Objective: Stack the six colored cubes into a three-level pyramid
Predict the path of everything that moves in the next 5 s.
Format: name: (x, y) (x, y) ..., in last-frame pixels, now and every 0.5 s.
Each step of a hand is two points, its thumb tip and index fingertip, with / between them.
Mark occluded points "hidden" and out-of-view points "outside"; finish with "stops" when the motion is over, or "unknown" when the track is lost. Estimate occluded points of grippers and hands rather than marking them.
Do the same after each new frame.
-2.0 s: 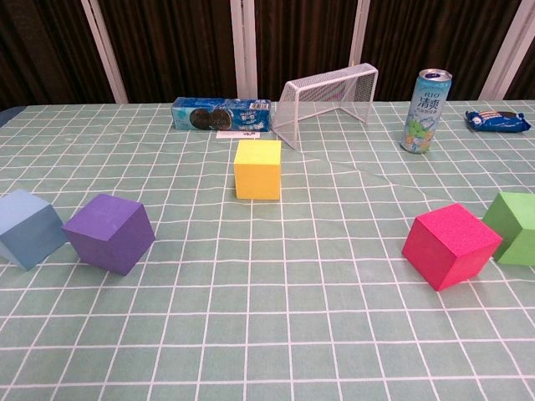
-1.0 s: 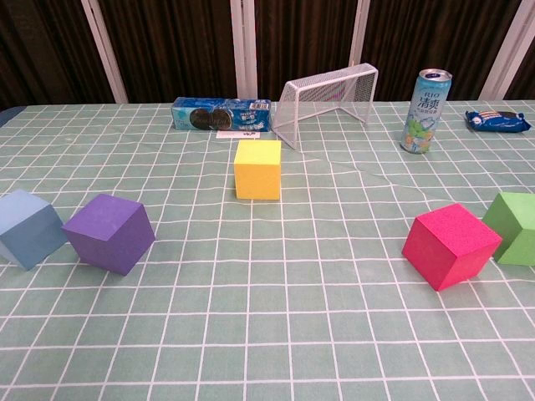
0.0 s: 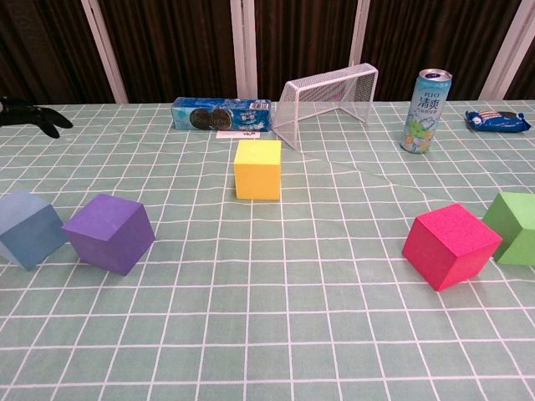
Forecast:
purple cube: (110, 234) (110, 234) (111, 233) (122, 222) (127, 163) (153, 142) (173, 155) (190, 162) (203, 168) (210, 169) (214, 169)
left robot hand: (0, 209)/(57, 136) (55, 237)/(106, 171) (87, 248)/(125, 196) (109, 237)/(130, 187) (121, 175)/(130, 128) (152, 151)/(152, 111) (174, 163)/(172, 124) (191, 170)/(190, 133) (206, 176)/(204, 140) (213, 177)/(213, 141) (218, 178)/(218, 142)

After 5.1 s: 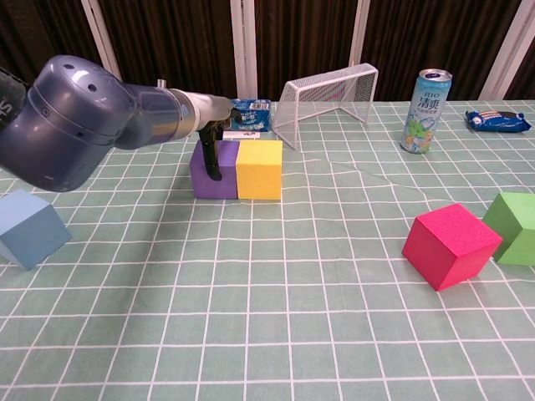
left robot hand: (219, 179)/(218, 142) (221, 180)/(219, 143) (222, 181)/(220, 144) (217, 185)/(221, 138) (194, 184)/(212, 130) (169, 170)/(196, 115) (168, 164)/(194, 111) (180, 167)/(204, 117) (187, 170)/(208, 123) (189, 171)/(209, 124) (191, 171)/(210, 125)

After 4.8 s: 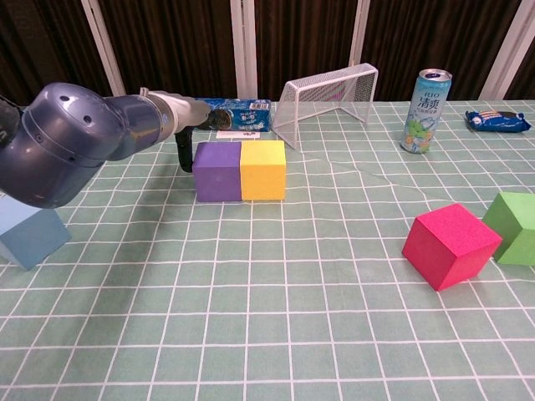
left robot hand: (191, 171)/(210, 124) (192, 172)/(211, 125) (194, 172)/(213, 125) (196, 170)/(215, 123) (197, 168)/(216, 122) (198, 167)/(217, 121) (199, 166)/(218, 120) (199, 167)/(218, 121) (188, 166)/(207, 113) (131, 149)/(153, 78) outside

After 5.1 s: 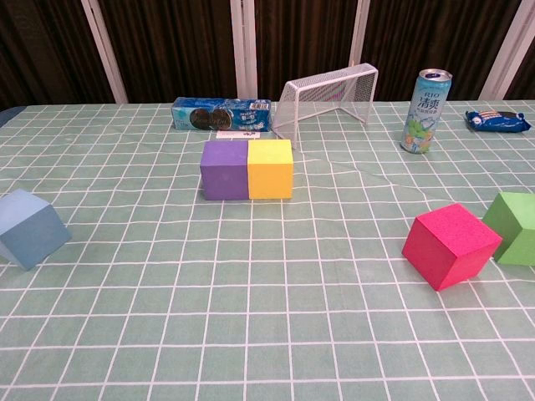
red cube: (451, 246) (451, 246) (451, 246) (451, 246) (451, 246) (443, 235) (409, 172) (379, 158) (354, 158) (337, 158) (325, 162)
right robot hand: outside (533, 261)/(462, 177) (497, 266)/(429, 183) (481, 271)/(416, 194) (477, 268)/(430, 212) (461, 252)/(427, 197) (424, 186)/(401, 139) (388, 169)/(375, 127) (359, 168)/(352, 128) (341, 167)/(335, 129) (331, 172)/(322, 132)

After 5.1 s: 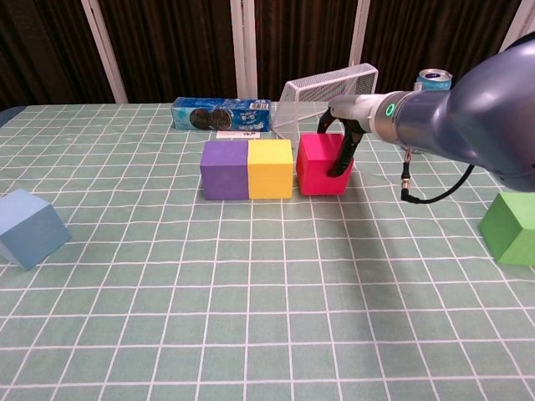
red cube: (324, 164) (322, 166) (320, 167) (317, 167) stops
right robot hand: (329, 174)/(320, 134) (327, 176)/(318, 136) (324, 178)/(316, 138) (321, 178)/(312, 138) (319, 177)/(311, 138) (314, 175)/(304, 128) (316, 175)/(304, 125) (329, 174)/(318, 122) (325, 175)/(314, 135) (321, 178)/(313, 140) (318, 179)/(308, 139)

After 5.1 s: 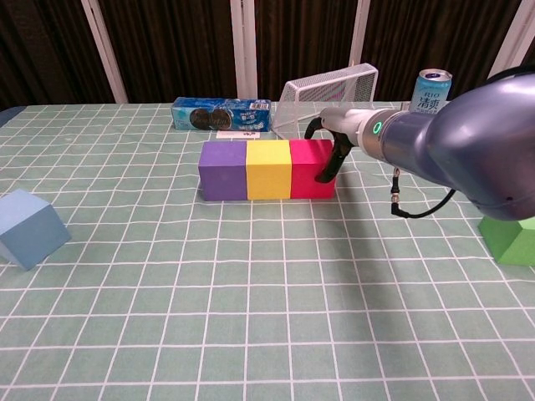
right robot hand: (317, 179)/(307, 139) (314, 180)/(303, 137) (321, 180)/(310, 128) (362, 170)/(351, 113) (396, 197)/(381, 140) (385, 211)/(370, 155) (362, 217)/(346, 161) (350, 221)/(336, 164) (349, 221)/(334, 165) (372, 201)/(355, 141) (441, 193)/(416, 127)

